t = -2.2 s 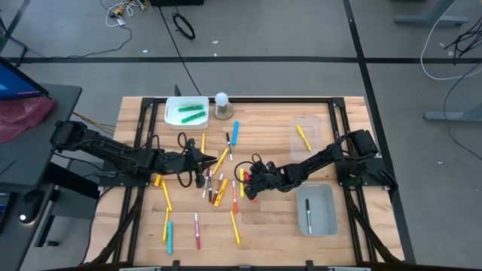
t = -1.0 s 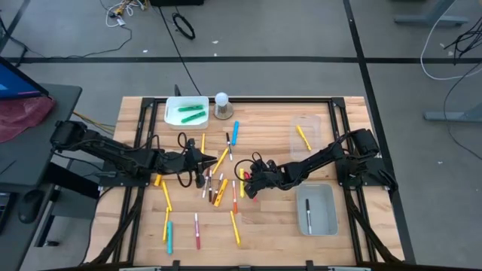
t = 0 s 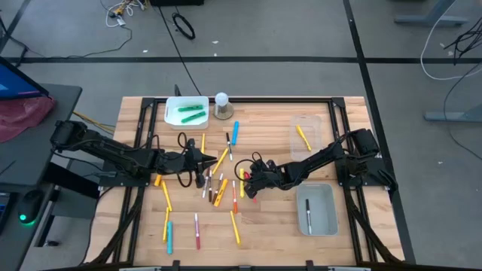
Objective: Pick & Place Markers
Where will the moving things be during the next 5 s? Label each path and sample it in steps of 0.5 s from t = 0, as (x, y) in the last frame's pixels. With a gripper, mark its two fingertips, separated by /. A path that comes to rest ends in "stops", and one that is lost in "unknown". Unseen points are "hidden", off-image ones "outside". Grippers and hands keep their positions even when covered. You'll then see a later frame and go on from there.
pink marker: (250, 187) (250, 187) (251, 187) (252, 187) (257, 184) (269, 174) (284, 160) (306, 138) (306, 140) (305, 140) (299, 143)
robot's right gripper: (245, 179)/(250, 175) (245, 182)/(250, 177) (248, 185)/(252, 179) (250, 185)/(254, 180) (252, 183)/(254, 179) (258, 180)/(259, 179) (287, 146)/(288, 146) (301, 133)/(302, 133) (302, 136)/(303, 136) (300, 133)/(305, 131) (282, 132)/(285, 129)

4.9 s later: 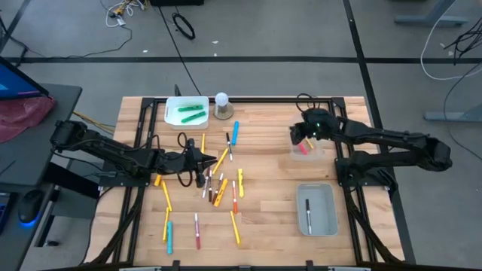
brown-capped white marker: (206, 183) (206, 183) (206, 183) (206, 183) (204, 181) (200, 176) (202, 173) (226, 179) (235, 179) (238, 179) (262, 185)
robot's left gripper: (217, 158)/(218, 161) (217, 172)/(217, 174) (205, 188)/(205, 192) (203, 181)/(207, 189) (202, 178)/(206, 184) (196, 179)/(197, 180) (201, 175)/(202, 176) (228, 182)/(228, 183) (234, 180)/(234, 182) (234, 178)/(234, 183) (234, 176)/(234, 186)
robot's right gripper: (289, 128)/(294, 126) (262, 170)/(263, 166) (253, 182)/(254, 179) (252, 180)/(253, 177) (252, 180)/(253, 177) (253, 180)/(253, 177) (252, 180)/(253, 177) (245, 184)/(246, 175) (237, 182)/(237, 172) (236, 181)/(236, 179) (263, 184)/(264, 182)

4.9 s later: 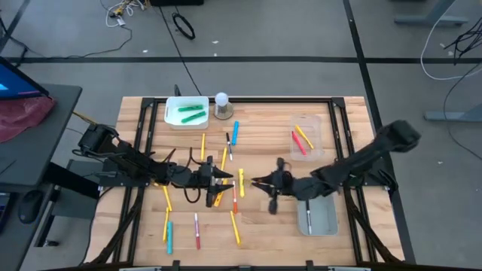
brown-capped white marker: (254, 182) (294, 196) (310, 207) (313, 212) (315, 213) stops
robot's left gripper: (234, 176)/(234, 185) (233, 177)/(234, 186) (233, 177)/(234, 186) (233, 175)/(234, 184) (233, 175)/(234, 184) (233, 174)/(234, 183) (225, 170)/(226, 179) (220, 166)/(223, 174) (220, 166)/(223, 174) (221, 168)/(223, 176) (234, 181)/(233, 191)
robot's right gripper: (252, 183)/(252, 181) (300, 194)/(301, 193) (310, 204)/(311, 203) (310, 203)/(313, 202) (308, 197)/(313, 194) (275, 186)/(278, 180) (246, 183)/(251, 174) (238, 182)/(245, 173) (249, 180)/(252, 175) (237, 181)/(238, 178) (227, 191)/(227, 188)

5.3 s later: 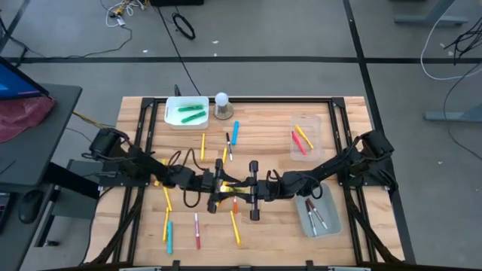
yellow highlighter: (234, 190) (229, 179) (225, 169) (201, 131) (194, 121) (187, 110) stops
robot's left gripper: (242, 183)/(240, 195) (246, 188)/(244, 197) (243, 176)/(244, 180) (194, 115)/(196, 118) (183, 109)/(184, 112) (184, 113)/(185, 116) (182, 109)/(183, 115) (181, 95)/(187, 105) (207, 126)/(210, 135) (203, 157)/(206, 163) (197, 153)/(205, 160)
robot's right gripper: (227, 191)/(227, 188) (226, 192)/(226, 188) (237, 190)/(238, 180) (242, 190)/(244, 181) (241, 189)/(242, 181) (240, 188)/(242, 180) (241, 188)/(242, 180) (240, 187)/(242, 179) (247, 185)/(249, 179) (257, 184)/(260, 178) (255, 178)/(257, 172)

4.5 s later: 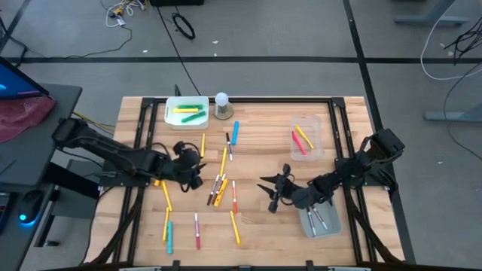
thin yellow marker: (203, 147) (203, 147) (203, 146) (209, 148) (221, 166) (230, 173) (232, 177) (235, 179) (236, 180) (256, 166) (280, 149)
robot's left gripper: (203, 157)/(206, 163) (197, 153)/(205, 160) (200, 151)/(207, 156) (203, 157)/(204, 158) (214, 169)/(214, 171) (222, 177)/(222, 179) (223, 180)/(223, 182) (225, 181)/(225, 183) (225, 181)/(225, 183) (225, 174)/(226, 182) (225, 169)/(227, 180)
robot's right gripper: (257, 184)/(260, 178) (255, 178)/(257, 172) (254, 177)/(257, 172) (254, 177)/(257, 172) (251, 182)/(252, 176) (246, 180)/(247, 168) (245, 181)/(245, 173) (245, 181)/(245, 175) (245, 181)/(245, 179) (253, 174)/(254, 173) (313, 148)/(313, 148)

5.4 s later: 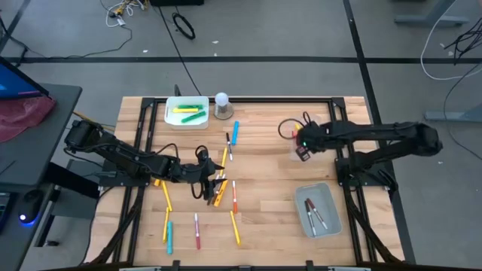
robot's left gripper: (225, 169)/(227, 179) (224, 167)/(227, 178) (224, 167)/(227, 178) (224, 163)/(227, 174) (224, 168)/(227, 179) (210, 181)/(215, 190) (209, 183)/(214, 191) (204, 185)/(205, 188) (206, 190)/(207, 191) (222, 192)/(222, 194) (222, 192)/(222, 194)
robot's right gripper: (311, 144)/(312, 144) (307, 144)/(309, 143) (303, 140)/(307, 138) (267, 154)/(269, 150) (251, 196)/(250, 190) (246, 193)/(246, 188) (246, 193)/(246, 188) (246, 193)/(246, 187) (244, 190)/(244, 185) (233, 196)/(232, 185) (231, 194)/(231, 188)

